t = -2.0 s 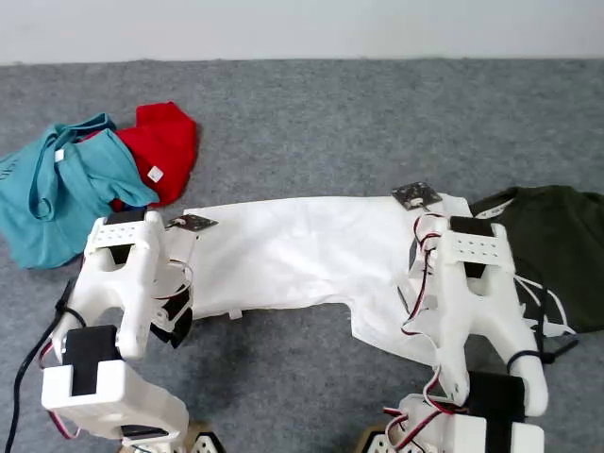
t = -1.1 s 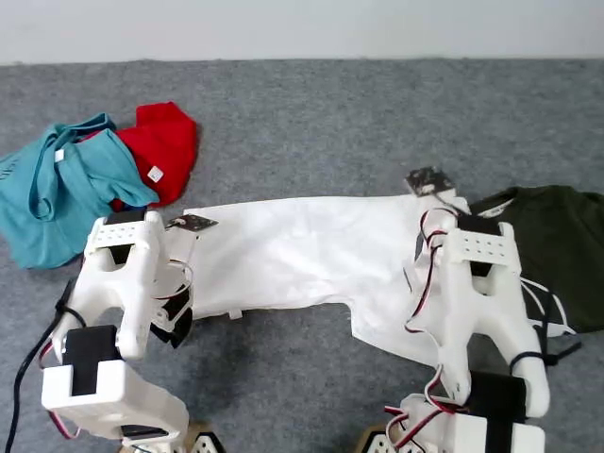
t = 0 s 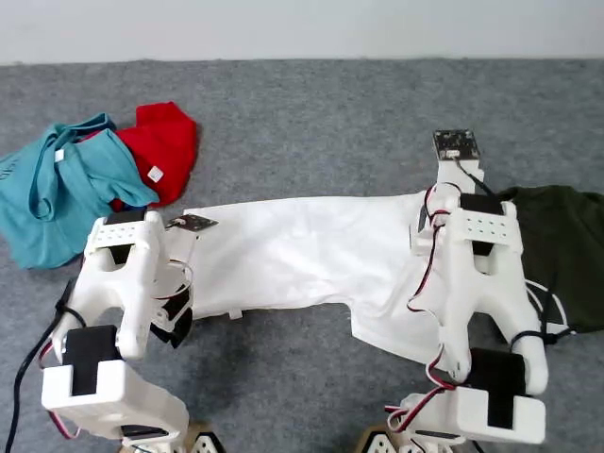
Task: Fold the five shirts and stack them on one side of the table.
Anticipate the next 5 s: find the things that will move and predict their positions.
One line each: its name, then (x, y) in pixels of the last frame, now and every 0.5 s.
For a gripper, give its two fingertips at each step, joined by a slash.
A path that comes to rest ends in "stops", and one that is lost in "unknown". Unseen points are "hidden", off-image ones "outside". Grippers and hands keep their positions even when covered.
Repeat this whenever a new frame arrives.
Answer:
right gripper: (444, 253)/(452, 251) (439, 260)/(446, 258) (429, 269)/(437, 266) (433, 265)/(441, 263) (446, 253)/(453, 251) (454, 249)/(464, 248) (456, 258)/(474, 257) (454, 321)/(475, 319) (447, 366)/(469, 363) (439, 376)/(462, 373) (436, 380)/(460, 376)

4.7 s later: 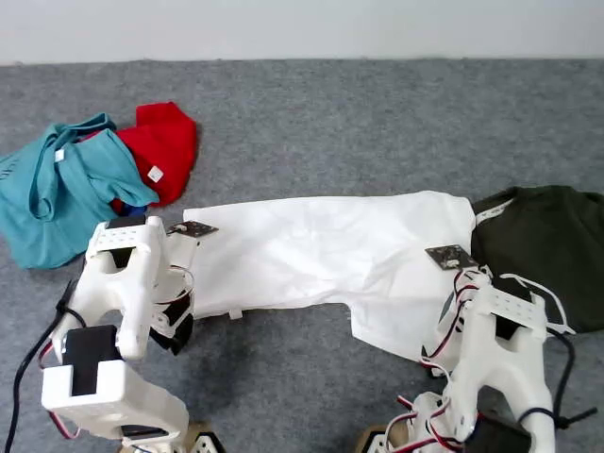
white shirt: (342, 261) (342, 261) (342, 261) (342, 261) (342, 261) (342, 261) (341, 260) (338, 257) (334, 254) stops
right gripper: (436, 379)/(460, 376) (436, 380)/(460, 377) (439, 378)/(460, 375) (441, 376)/(460, 373) (443, 375)/(459, 372) (442, 376)/(450, 373) (443, 361)/(451, 359) (444, 320)/(452, 317) (445, 289)/(452, 287) (446, 276)/(454, 274) (447, 264)/(455, 263)

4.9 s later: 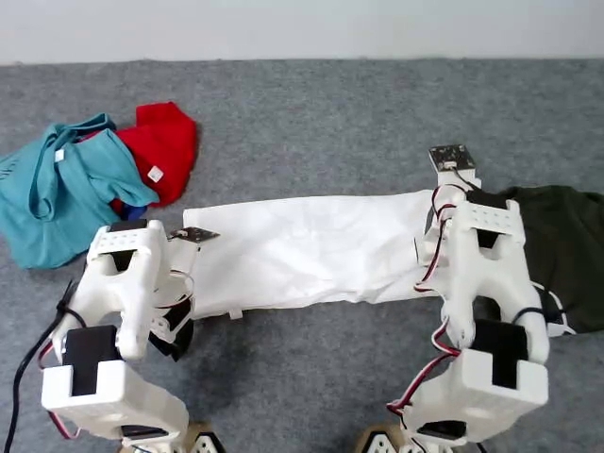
left gripper: (176, 360)/(164, 354) (176, 360)/(164, 354) (176, 360)/(164, 354) (176, 360)/(164, 354) (176, 361)/(165, 354) (177, 364)/(166, 357) (178, 367)/(167, 360) (174, 355)/(163, 347) (163, 302)/(149, 296) (185, 286)/(161, 278) (207, 277)/(181, 268)
right gripper: (447, 265)/(455, 263) (445, 260)/(454, 258) (445, 255)/(456, 253) (442, 253)/(460, 249) (398, 262)/(416, 255) (384, 267)/(402, 259) (375, 266)/(392, 257) (390, 250)/(408, 242) (432, 271)/(454, 265) (438, 274)/(461, 269) (434, 288)/(457, 284)

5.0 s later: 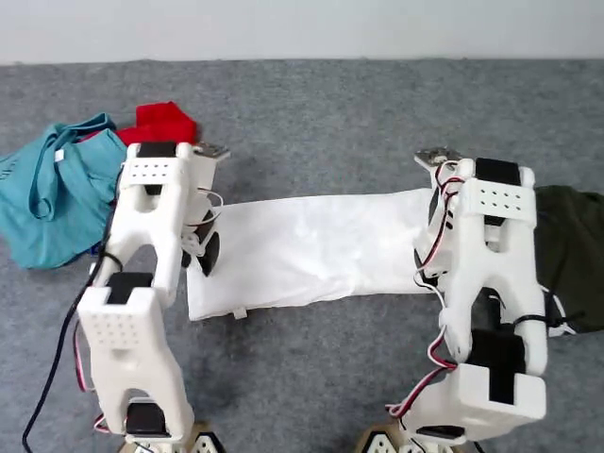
white shirt: (329, 249) (329, 249) (327, 249) (307, 248) (282, 248) (296, 247) (320, 245) (335, 244) (339, 243) (343, 243) (347, 242)
left gripper: (207, 277)/(181, 268) (208, 277)/(184, 269) (206, 275)/(191, 269) (184, 273)/(176, 269) (164, 270)/(155, 266) (208, 253)/(199, 248) (277, 247)/(268, 240) (337, 252)/(329, 244) (364, 250)/(357, 243) (375, 251)/(367, 243) (388, 260)/(380, 252)
right gripper: (434, 288)/(457, 284) (435, 288)/(457, 284) (435, 288)/(458, 284) (440, 291)/(463, 287) (446, 291)/(468, 289) (451, 294)/(473, 292) (454, 298)/(477, 297) (456, 303)/(478, 302) (456, 303)/(478, 302) (492, 305)/(514, 307) (474, 314)/(496, 315)

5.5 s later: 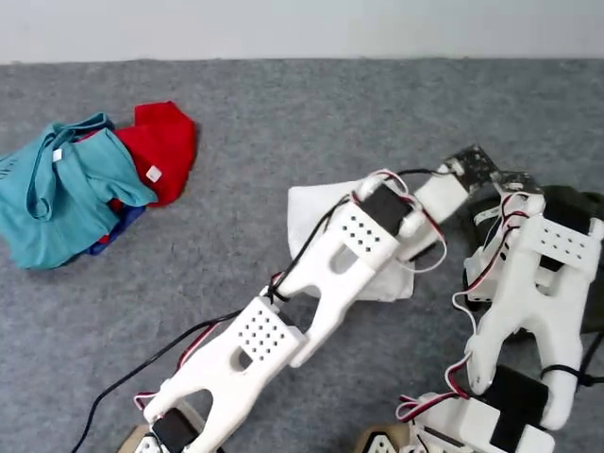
left gripper: (402, 263)/(394, 255) (404, 263)/(387, 243) (308, 204)/(289, 193) (293, 213)/(274, 204) (282, 193)/(264, 185) (302, 187)/(282, 177) (263, 284)/(233, 274) (266, 287)/(236, 276) (267, 290)/(238, 279) (282, 270)/(252, 257) (288, 279)/(260, 265)
right gripper: (474, 314)/(496, 315) (479, 316)/(502, 317) (479, 316)/(502, 317) (479, 316)/(502, 317) (479, 316)/(502, 317) (436, 231)/(461, 225) (359, 238)/(379, 227) (393, 226)/(413, 219) (421, 215)/(440, 209) (422, 219)/(442, 213) (423, 225)/(444, 219)

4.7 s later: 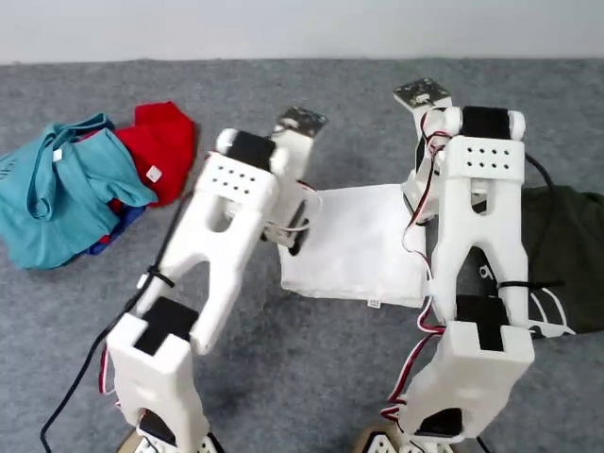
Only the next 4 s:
white shirt: (351, 245) (341, 251) (338, 252) (337, 252) (337, 251) (344, 240) (354, 226) (430, 203) (491, 216)
left gripper: (293, 255)/(262, 241) (284, 294)/(258, 281) (291, 276)/(264, 261) (291, 263)/(264, 248) (280, 261)/(254, 245) (280, 261)/(254, 245) (280, 261)/(254, 245) (280, 261)/(254, 245) (279, 266)/(253, 250)
right gripper: (423, 225)/(444, 219) (423, 225)/(444, 219) (405, 243)/(428, 238) (390, 260)/(416, 252) (378, 272)/(412, 260) (385, 256)/(408, 247) (396, 235)/(406, 232) (466, 218)/(475, 219) (521, 234)/(530, 238)

